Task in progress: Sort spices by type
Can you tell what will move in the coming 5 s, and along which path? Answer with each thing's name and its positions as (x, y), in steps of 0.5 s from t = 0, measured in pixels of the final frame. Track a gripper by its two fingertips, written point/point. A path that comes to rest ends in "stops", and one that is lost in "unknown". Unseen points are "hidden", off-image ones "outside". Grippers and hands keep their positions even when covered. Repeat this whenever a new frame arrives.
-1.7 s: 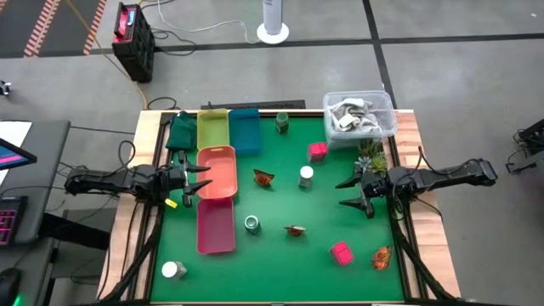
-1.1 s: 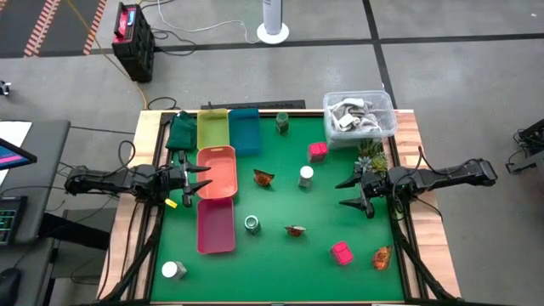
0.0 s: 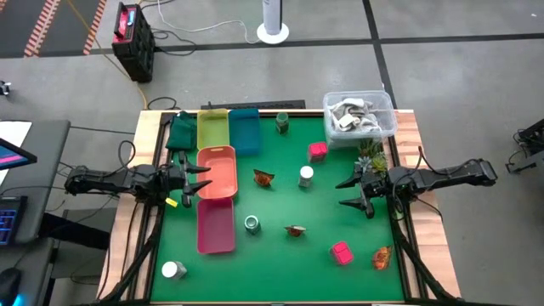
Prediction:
small white-lidded spice jar: (306, 177) (306, 177) (306, 177) (306, 177) (306, 177) (306, 177) (306, 177) (298, 172) (265, 142) (245, 124) (246, 127)
robot's left gripper: (211, 171)/(212, 182) (211, 170)/(212, 179) (210, 169)/(211, 177) (200, 156)/(201, 166) (202, 149)/(205, 158) (207, 151)/(211, 160) (209, 152)/(213, 162) (209, 149)/(212, 159) (208, 149)/(212, 159) (208, 152)/(212, 162) (210, 155)/(214, 164)
robot's right gripper: (339, 203)/(335, 188) (347, 189)/(341, 174) (344, 185)/(339, 173) (328, 186)/(329, 171) (311, 181)/(313, 165) (305, 180)/(307, 162) (303, 183)/(304, 170) (293, 174)/(294, 163) (263, 144)/(264, 133) (242, 126)/(244, 115) (243, 132)/(245, 120)

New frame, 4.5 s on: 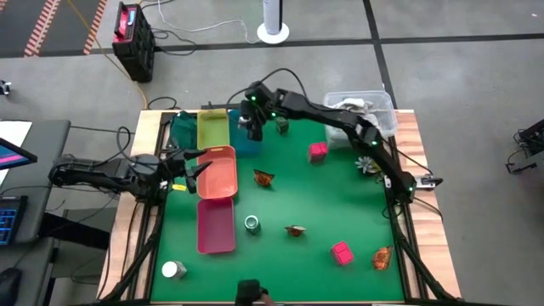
robot's left gripper: (208, 152)/(212, 162) (210, 155)/(214, 164) (212, 157)/(215, 167) (214, 196)/(211, 207) (202, 251)/(194, 261) (197, 267)/(187, 277) (176, 279)/(164, 286) (169, 280)/(157, 284) (165, 279)/(153, 280) (170, 277)/(158, 278) (176, 272)/(158, 274)
robot's right gripper: (242, 126)/(244, 115) (243, 132)/(245, 120) (243, 130)/(245, 116) (254, 140)/(255, 124) (266, 160)/(268, 142) (276, 162)/(283, 144) (271, 173)/(281, 156) (270, 180)/(283, 165) stops

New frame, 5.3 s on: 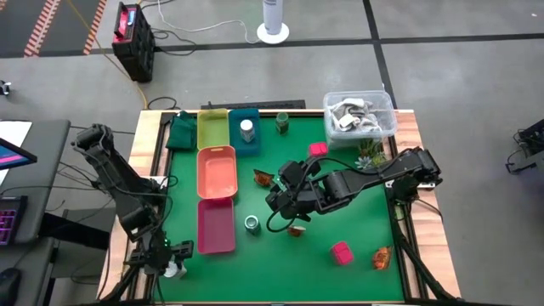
small white-lidded spice jar: (174, 270) (174, 270) (174, 270) (175, 267) (177, 265) (182, 256) (187, 246) (193, 237) (222, 204) (244, 178) (250, 160)
robot's left gripper: (178, 269)/(160, 271) (179, 269)/(162, 272) (178, 274)/(161, 277) (177, 273)/(164, 276) (178, 268)/(165, 271) (180, 260)/(166, 266) (193, 242)/(182, 251) (196, 231)/(186, 241) (227, 197)/(221, 209) (251, 168)/(250, 181) (251, 152)/(252, 165)
robot's right gripper: (269, 179)/(284, 166) (269, 179)/(284, 166) (269, 178)/(284, 165) (269, 178)/(284, 165) (269, 178)/(284, 165) (270, 176)/(285, 164) (261, 171)/(273, 157) (257, 169)/(266, 153) (271, 165)/(278, 148) (264, 179)/(266, 160) (258, 173)/(261, 154)

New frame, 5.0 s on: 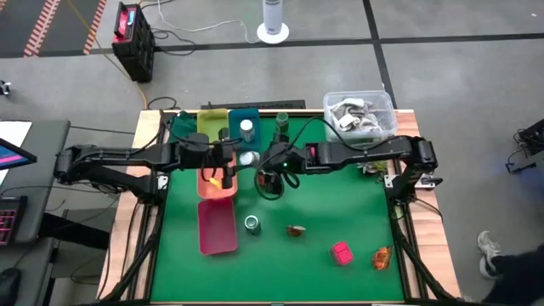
small white-lidded spice jar: (250, 159) (249, 154) (249, 151) (252, 150) (252, 144) (239, 156) (237, 153) (237, 154) stops
robot's left gripper: (251, 152)/(252, 164) (251, 146)/(253, 158) (251, 143)/(254, 155) (246, 135)/(250, 152) (239, 149)/(242, 165) (242, 153)/(243, 169) (242, 155)/(243, 169) stops
robot's right gripper: (257, 173)/(260, 154) (249, 164)/(255, 146) (247, 157)/(253, 143) (253, 157)/(258, 144) (251, 151)/(256, 138) (236, 163)/(237, 148) (234, 162)/(235, 146) (236, 161)/(237, 144) (239, 164)/(239, 145) (239, 166)/(240, 142) (236, 161)/(238, 138)

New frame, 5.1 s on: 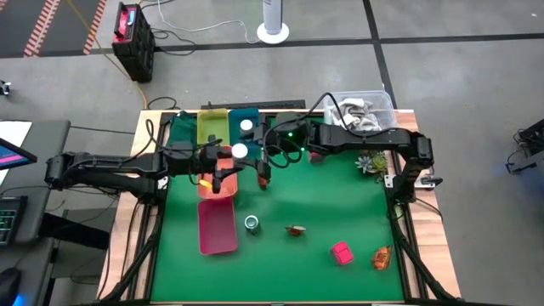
small white-lidded spice jar: (241, 156) (241, 156) (241, 158) (245, 144) (245, 137) (246, 134) (247, 135) (246, 137) stops
robot's left gripper: (241, 157)/(242, 168) (240, 158)/(242, 169) (240, 158)/(241, 170) (229, 147)/(234, 163) (222, 160)/(227, 176) stops
robot's right gripper: (237, 161)/(238, 138) (229, 164)/(231, 141) (232, 162)/(233, 150) (238, 149)/(240, 138) (235, 133)/(239, 124) (240, 135)/(244, 125) (239, 137)/(242, 126) (241, 139)/(243, 129) (242, 141)/(246, 129) (244, 138)/(248, 125) (271, 124)/(278, 112)

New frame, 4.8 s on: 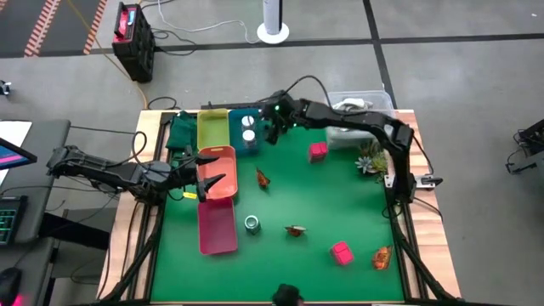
green-lidded spice jar: (282, 123) hidden hidden hidden hidden hidden (220, 173) (221, 174) (224, 175) stops
robot's left gripper: (220, 158)/(225, 174) (220, 159)/(225, 174) (220, 159)/(225, 175) (220, 159)/(225, 175) (215, 158)/(220, 174) (210, 159)/(214, 175) (205, 154)/(210, 169) (207, 161)/(209, 178) stops
robot's right gripper: (261, 127)/(267, 115) (276, 120)/(285, 107) (276, 125)/(287, 112) (275, 122)/(281, 114) (269, 139)/(274, 130) (235, 155)/(237, 143) (214, 175)/(215, 163) (216, 177)/(217, 165) (220, 179)/(220, 167) (219, 180)/(220, 164) (241, 194)/(239, 175)

